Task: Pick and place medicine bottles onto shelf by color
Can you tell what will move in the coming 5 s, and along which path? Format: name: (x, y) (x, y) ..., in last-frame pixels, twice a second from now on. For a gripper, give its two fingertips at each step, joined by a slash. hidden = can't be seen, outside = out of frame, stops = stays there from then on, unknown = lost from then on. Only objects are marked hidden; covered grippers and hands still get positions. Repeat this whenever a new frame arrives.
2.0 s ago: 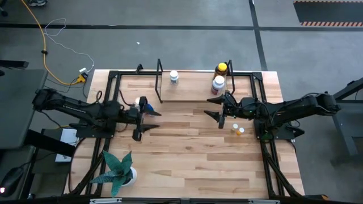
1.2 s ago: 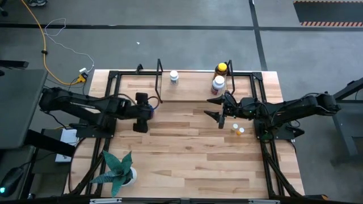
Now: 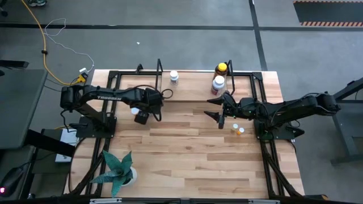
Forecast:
robot's left gripper: (151, 104)/(147, 112) (150, 104)/(147, 112) (151, 105)/(149, 111) (157, 110)/(155, 116) (173, 91)/(172, 98) (175, 84)/(173, 90) (177, 84)/(176, 90) (176, 80)/(175, 87) (177, 79)/(176, 87) (181, 76)/(182, 84) (199, 83)/(199, 91)

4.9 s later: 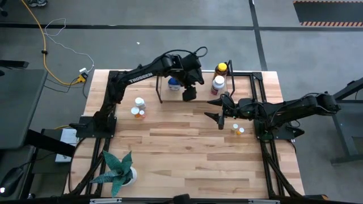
robot's left gripper: (196, 85)/(196, 93) (196, 72)/(198, 82) (159, 83)/(162, 92) (149, 96)/(151, 104) (143, 105)/(146, 111) (138, 104)/(142, 109) (131, 104)/(137, 108) (133, 104)/(139, 108) (137, 104)/(142, 108) (136, 102)/(142, 108) (137, 106)/(143, 111)

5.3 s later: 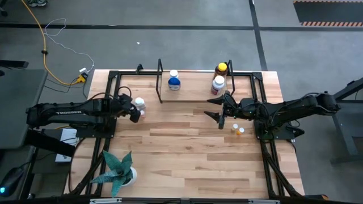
robot's left gripper: (132, 107)/(139, 111) (131, 106)/(138, 110) (133, 106)/(140, 111) (134, 106)/(141, 111) (131, 106)/(139, 111) (131, 107)/(138, 112) (132, 108)/(138, 112) (133, 109)/(138, 113) (133, 110)/(138, 113) (134, 112)/(139, 116) (136, 116)/(140, 119)

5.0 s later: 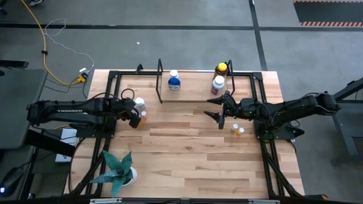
orange pill bottle with white cap: (140, 121) (156, 113) (172, 105) (179, 100) (177, 92) (175, 95) (174, 93) stops
robot's left gripper: (136, 116)/(140, 119) (151, 118)/(153, 123) (172, 100)/(175, 107) (178, 94)/(179, 101) (177, 89)/(178, 95) (175, 92)/(176, 98) (173, 87)/(175, 94) (173, 88)/(175, 95) (173, 88)/(175, 95) (174, 83)/(177, 93) (178, 86)/(181, 96)

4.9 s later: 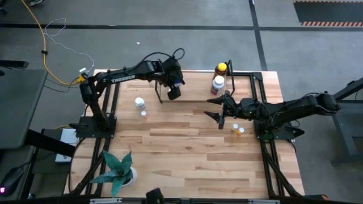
robot's left gripper: (176, 81)/(180, 92) (180, 103)/(179, 115) (160, 99)/(161, 112) stops
robot's right gripper: (204, 112)/(206, 101) (204, 112)/(206, 101) (204, 111)/(206, 101) (204, 111)/(206, 101) (204, 111)/(207, 101) (204, 111)/(207, 101) (208, 117)/(211, 108) (230, 125)/(237, 120) (229, 129)/(236, 123) stops

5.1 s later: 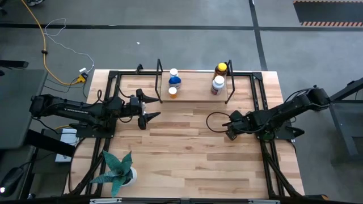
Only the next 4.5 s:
robot's right gripper: (232, 128)/(236, 125) (227, 128)/(230, 126) (203, 111)/(205, 108) (197, 85)/(199, 82) (202, 77)/(205, 75) (202, 79)/(205, 78) (201, 78)/(205, 77) (202, 79)/(205, 78) (204, 80)/(207, 79) (204, 81)/(208, 80)

